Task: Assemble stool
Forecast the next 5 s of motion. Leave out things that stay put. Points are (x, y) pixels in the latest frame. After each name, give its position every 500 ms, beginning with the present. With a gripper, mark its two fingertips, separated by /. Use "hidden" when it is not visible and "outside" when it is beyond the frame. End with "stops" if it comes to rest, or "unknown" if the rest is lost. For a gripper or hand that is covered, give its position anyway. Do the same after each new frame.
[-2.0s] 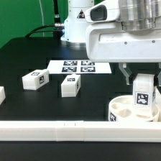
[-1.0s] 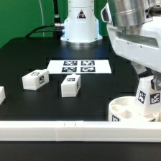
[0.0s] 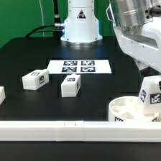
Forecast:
gripper: (147, 78)/outside (143, 76)/outside (140, 78)/outside (140, 80)/outside (146, 84)/outside (150, 85)/(160, 72) (155, 88)/(149, 75) (156, 92)/(147, 79) (152, 90)/(148, 83) (147, 90)/(150, 82) (143, 89)/(153, 83)

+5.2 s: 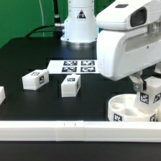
white stool leg: (149, 96) (150, 96) (151, 97) (149, 97) (148, 97) (148, 98) (146, 97) (144, 97) stops
round white stool seat: (133, 110) (133, 111) (134, 113) (134, 113) (134, 113) (133, 112) (132, 113) (131, 113) stops
gripper: (142, 89)/(154, 83) (141, 89)/(157, 84) (141, 88)/(159, 86) (140, 86)/(158, 88) (142, 85)/(156, 89) (147, 85)/(156, 91) (153, 84)/(156, 91) (153, 80)/(159, 93) (152, 72)/outside (146, 71)/outside (141, 71)/outside

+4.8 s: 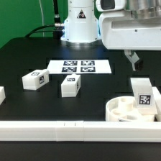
white stool leg: (144, 97) (144, 97) (144, 97) (144, 97) (144, 97) (144, 97) (144, 97) (144, 98) (146, 97) (147, 97) (148, 97)
round white stool seat: (131, 113) (131, 113) (131, 113) (131, 113) (131, 113) (131, 113) (131, 113) (131, 113) (133, 111) stops
gripper: (141, 70)/outside (138, 73)/outside (136, 78)/outside (137, 82)/(158, 69) (144, 89)/(147, 75) (141, 94)/(142, 79) (141, 93)/(142, 85) (139, 92)/(144, 85) (138, 91)/(149, 86) (138, 90)/(154, 87) (137, 89)/(156, 88)

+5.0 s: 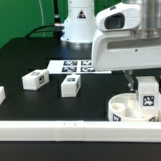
white stool leg: (148, 97) (146, 97) (146, 97) (150, 98) (153, 98) (154, 98) stops
gripper: (137, 89)/(156, 88) (138, 87)/(156, 89) (140, 86)/(157, 90) (149, 86)/(159, 91) (156, 87)/(160, 93) (159, 86)/outside (158, 77)/outside (157, 76)/outside (150, 74)/outside (148, 77)/outside (150, 81)/outside

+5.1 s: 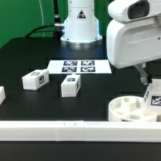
white stool leg: (154, 98) (154, 98) (154, 98) (154, 98) (154, 98) (151, 97) (148, 98) (146, 98) stops
round white stool seat: (133, 113) (133, 113) (133, 113) (133, 113) (133, 112) (132, 108) (132, 107) (131, 109) stops
gripper: (150, 82)/outside (153, 87)/outside (154, 93)/outside (153, 93)/(155, 82) (152, 92)/(154, 84) (146, 91)/(154, 84) (140, 91)/(153, 86) (137, 85)/outside (119, 80)/(146, 70) (95, 78)/(123, 71) (77, 76)/(106, 70)

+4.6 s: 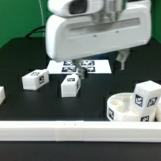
gripper: (86, 77)/(115, 70) (77, 76)/(106, 70) (61, 74)/(91, 71) (55, 74)/(86, 72) (51, 76)/(80, 74) (51, 77)/(79, 76) (51, 78)/(77, 77) (48, 85)/(75, 85) (50, 87)/(76, 88) (56, 89)/(83, 89) (58, 90)/(84, 90)

